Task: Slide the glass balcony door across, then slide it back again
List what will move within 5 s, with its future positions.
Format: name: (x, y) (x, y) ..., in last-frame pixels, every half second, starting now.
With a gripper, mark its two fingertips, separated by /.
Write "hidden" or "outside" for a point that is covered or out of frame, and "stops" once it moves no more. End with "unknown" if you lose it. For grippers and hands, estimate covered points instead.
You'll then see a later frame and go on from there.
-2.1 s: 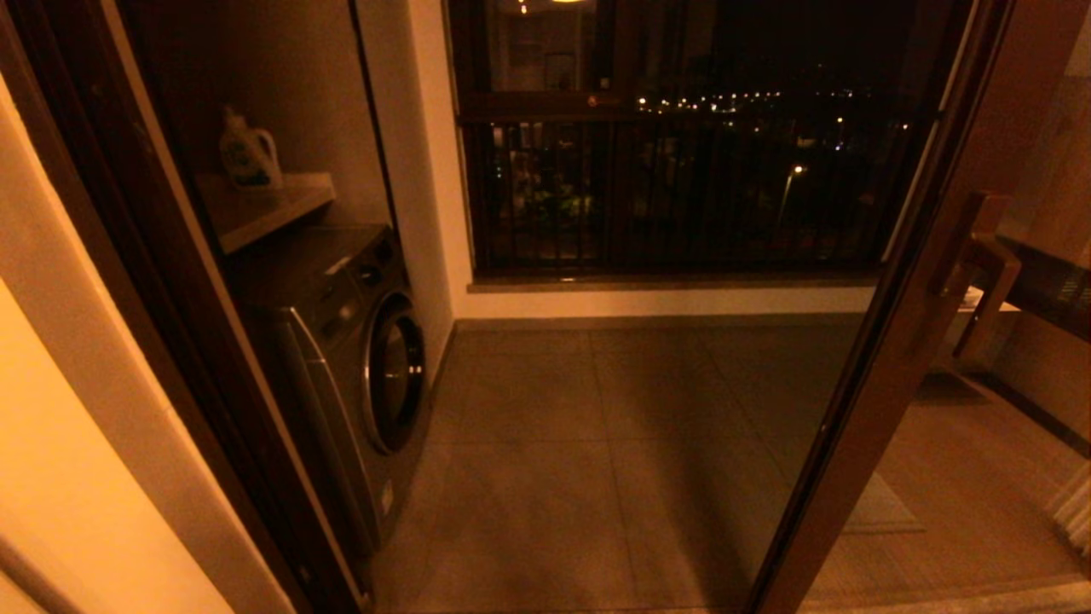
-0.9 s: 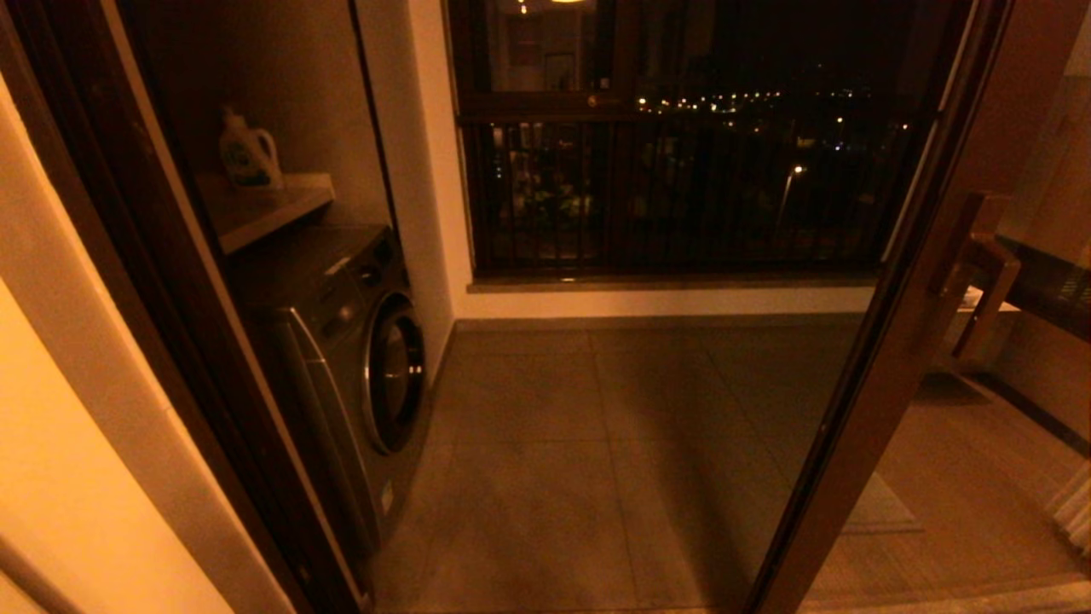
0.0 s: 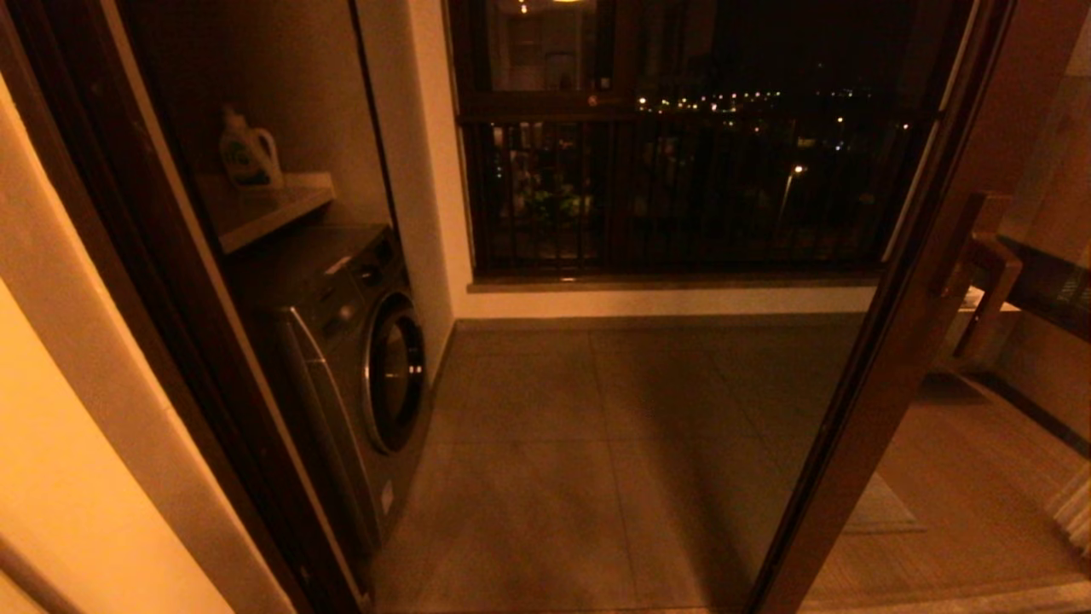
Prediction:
right gripper: outside outside (1044, 281)/(1047, 271) (1007, 270)/(1011, 259) (994, 262)/(997, 251) (997, 267)/(1000, 257) (1009, 275)/(1012, 265) (1011, 276)/(1015, 265) (992, 262)/(995, 252) (977, 252)/(981, 242) (966, 252)/(969, 242)

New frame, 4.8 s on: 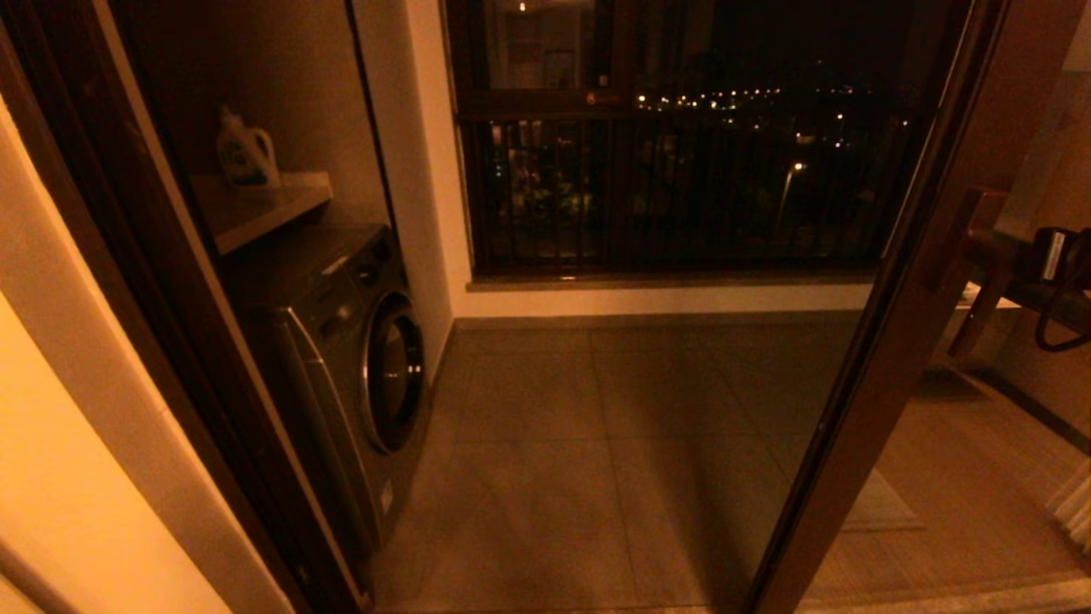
sliding glass door: (977, 333) (968, 331) (960, 330) (952, 329) (948, 329) (940, 327) (931, 325) (921, 323) (910, 321) (902, 320) (895, 318)
right gripper: (973, 252)/(977, 242) (955, 252)/(958, 242) (937, 251)/(940, 241) (921, 250)/(924, 240) (911, 249)/(914, 239) (891, 250)/(894, 240) (869, 255)/(872, 245) (851, 265)/(853, 254) (830, 268)/(832, 258) (809, 268)/(811, 258) (787, 269)/(789, 259)

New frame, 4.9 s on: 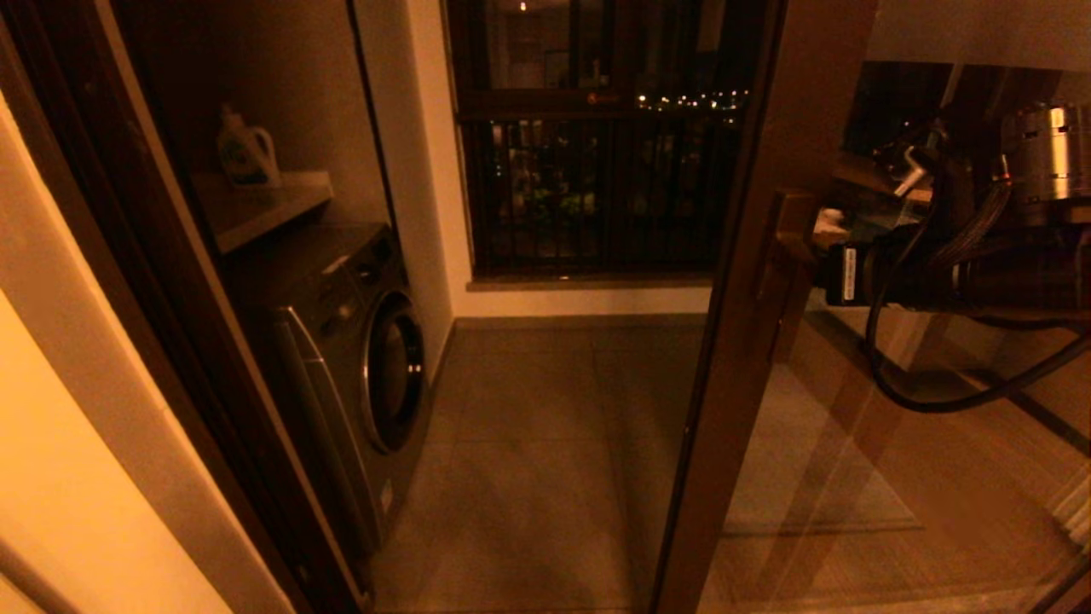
sliding glass door: (897, 319) (891, 317) (875, 316) (863, 314) (857, 312) (848, 311) (839, 309) (828, 308) (818, 306) (809, 304) (798, 303)
right gripper: (793, 269)/(794, 259) (771, 268)/(773, 258) (733, 268)/(735, 258) (703, 269)/(704, 259) (683, 268)/(684, 258) (662, 269)/(663, 258) (639, 271)/(641, 260) (613, 274)/(614, 264) (586, 277)/(586, 267) (563, 279)/(563, 269) (537, 284)/(537, 273)

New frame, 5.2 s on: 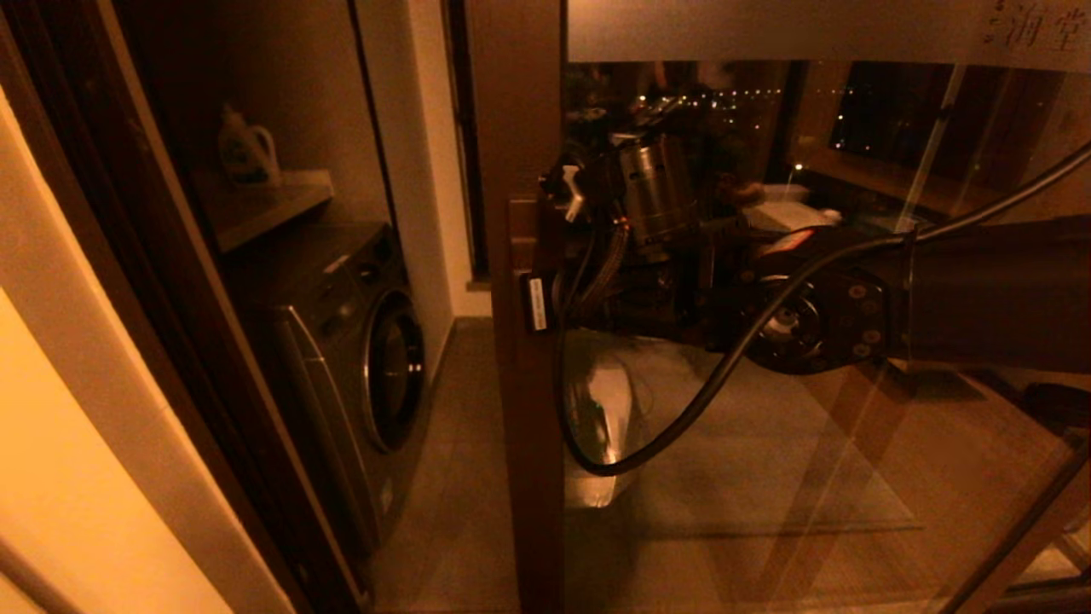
sliding glass door: (793, 302) (784, 302) (781, 300) (767, 299) (754, 297) (747, 297) stops
right gripper: (525, 287)/(525, 276) (506, 288)/(506, 278) (498, 292)/(498, 281) (480, 302)/(480, 291) (462, 312)/(462, 301) outside outside outside outside outside outside

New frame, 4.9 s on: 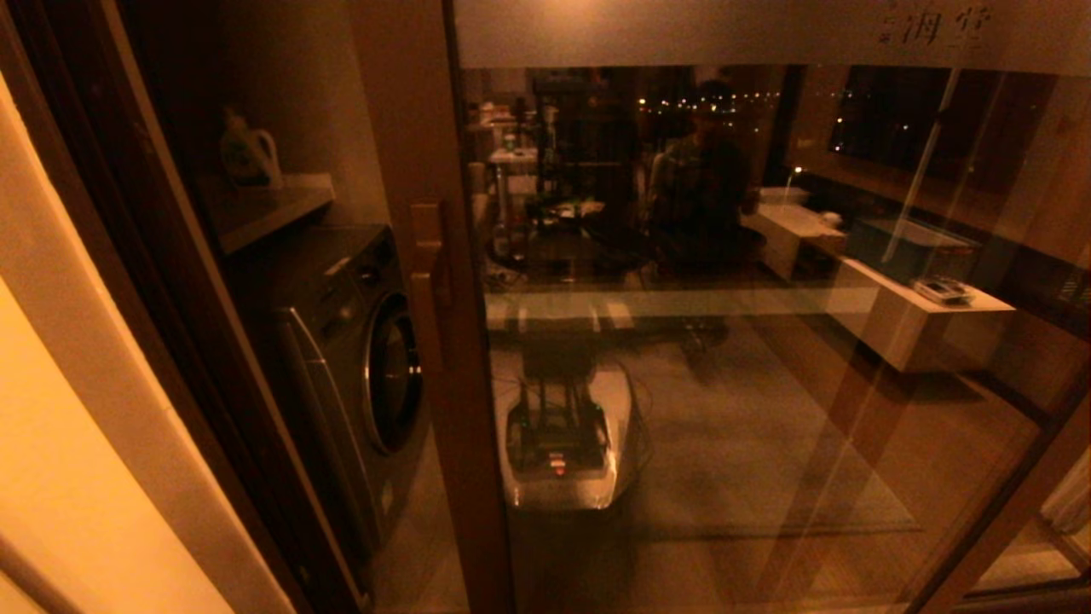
left gripper: outside outside outside outside outside (103, 317)/(96, 307) (317, 227)/(310, 215) (411, 257)/(405, 245) (459, 289)/(455, 277) (472, 291)/(467, 281) (468, 292)/(463, 281)

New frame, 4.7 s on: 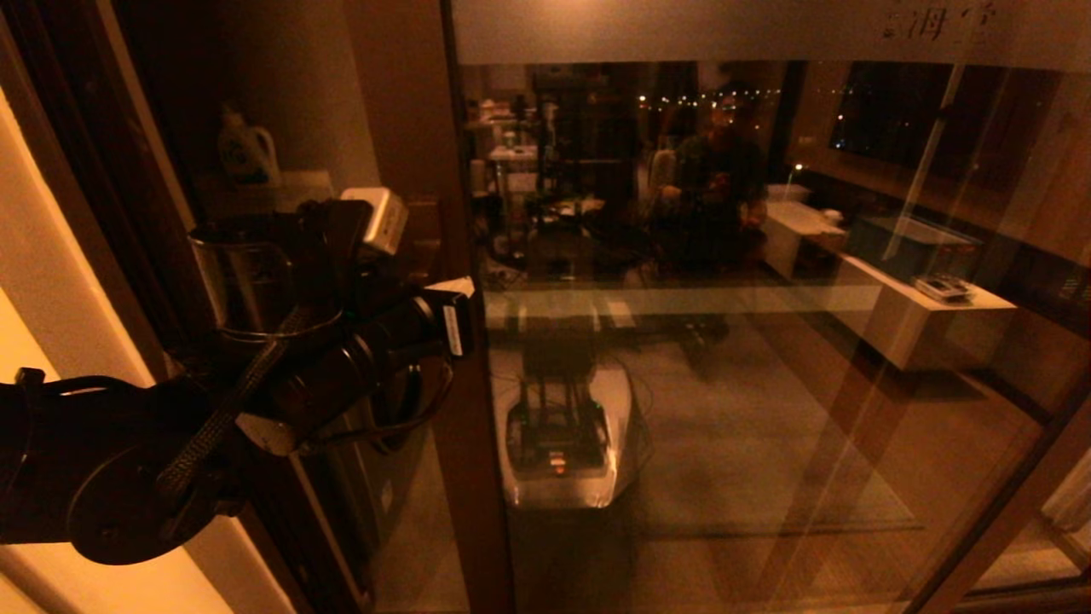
sliding glass door: (743, 297) (743, 297) (743, 297) (742, 296) (737, 295) (733, 294) (720, 292) (703, 289) (686, 287) (673, 285) (661, 283)
left gripper: (472, 288)/(467, 278) (466, 293)/(461, 283) (461, 298)/(456, 288) (454, 302)/(449, 292) (445, 303)/(440, 293) (436, 303)/(431, 293) (415, 299)/(410, 288) (388, 291)/(383, 281) (362, 284)/(356, 274) (341, 280)/(335, 270) (321, 276)/(315, 266)

